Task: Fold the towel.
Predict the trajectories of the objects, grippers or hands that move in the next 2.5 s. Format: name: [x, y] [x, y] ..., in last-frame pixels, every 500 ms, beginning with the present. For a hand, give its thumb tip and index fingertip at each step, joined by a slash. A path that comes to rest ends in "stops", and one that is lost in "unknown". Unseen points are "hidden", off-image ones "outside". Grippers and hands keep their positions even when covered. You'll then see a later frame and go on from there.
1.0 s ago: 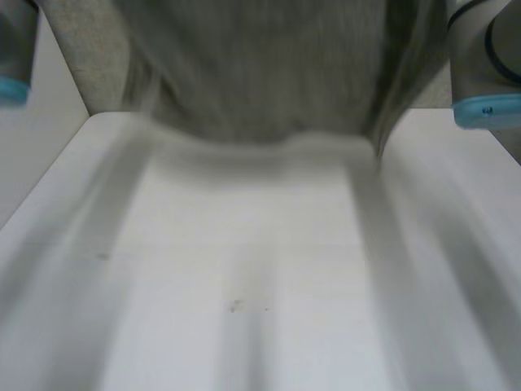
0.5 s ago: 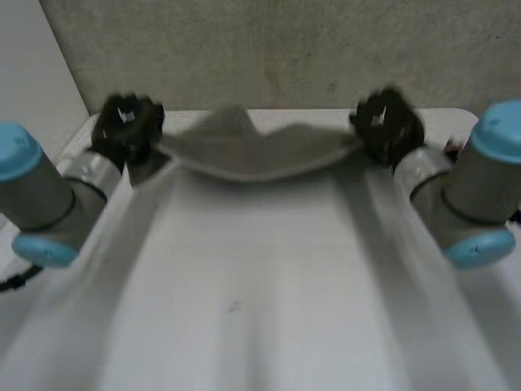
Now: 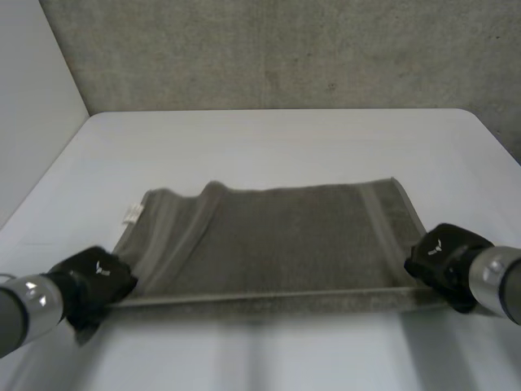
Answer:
gray towel: [274, 248] [268, 230] [264, 225] [286, 229] [323, 232] [360, 236]
left robot hand: [121, 297]/[129, 288] [146, 212]/[154, 203] [154, 171]/[166, 150] [146, 182]/[165, 145] [135, 209]/[161, 157] [123, 236]/[156, 170]
right robot hand: [423, 284]/[413, 273] [398, 203]/[392, 192] [389, 164]/[378, 139] outside outside outside

